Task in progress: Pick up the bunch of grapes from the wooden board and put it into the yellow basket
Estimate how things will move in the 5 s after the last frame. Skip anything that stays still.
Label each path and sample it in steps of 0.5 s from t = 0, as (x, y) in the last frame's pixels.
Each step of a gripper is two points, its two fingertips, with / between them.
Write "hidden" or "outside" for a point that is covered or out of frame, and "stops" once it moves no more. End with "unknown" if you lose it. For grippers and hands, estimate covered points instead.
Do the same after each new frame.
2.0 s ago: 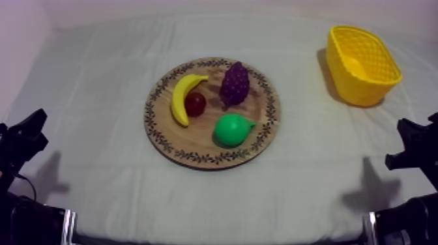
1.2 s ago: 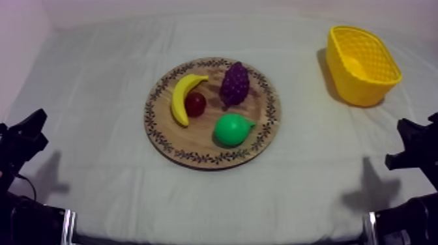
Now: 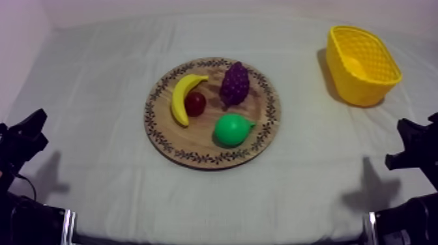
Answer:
robot's right gripper: (405, 128)/(405, 128) (405, 128)/(405, 128) (405, 127)/(405, 127) (401, 109)/(402, 109) (393, 74)/(394, 74) (367, 36)/(367, 36) (321, 10)/(321, 10) (277, 2)/(278, 2) outside (245, 28)/(245, 28) (236, 40)/(254, 34)

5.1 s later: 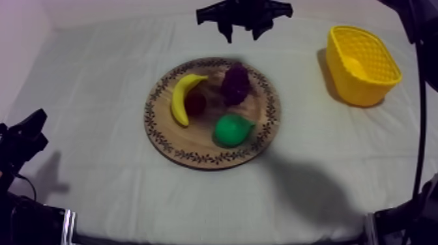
purple bunch of grapes: (235, 84) (235, 84) (235, 84) (235, 84) (237, 82) (247, 72) (257, 62) (306, 40) (355, 18) (372, 29) (370, 42)
robot's right gripper: (232, 42)/(257, 33) (229, 58)/(267, 44) (227, 75)/(265, 63) (221, 85)/(258, 73) (222, 87)/(251, 76) (229, 82)/(254, 72) (244, 61)/(271, 50) (294, 24)/(322, 16) (341, 14)/(368, 11) (361, 26)/(386, 25) (358, 41)/(382, 40)

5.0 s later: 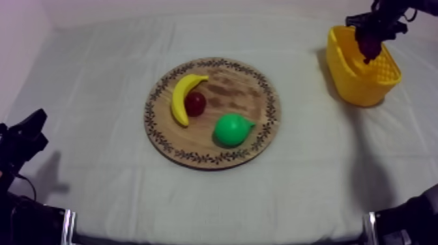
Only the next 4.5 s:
purple bunch of grapes: (370, 42) (353, 68) (348, 67) (344, 66) stops
robot's right gripper: (358, 41)/(382, 40) (354, 45)/(384, 43) (368, 39)/(394, 38) (386, 43)/(409, 44) (400, 65)/(421, 66) (412, 94)/(428, 95) (412, 121)/(422, 121) (410, 123)/(412, 123) stops

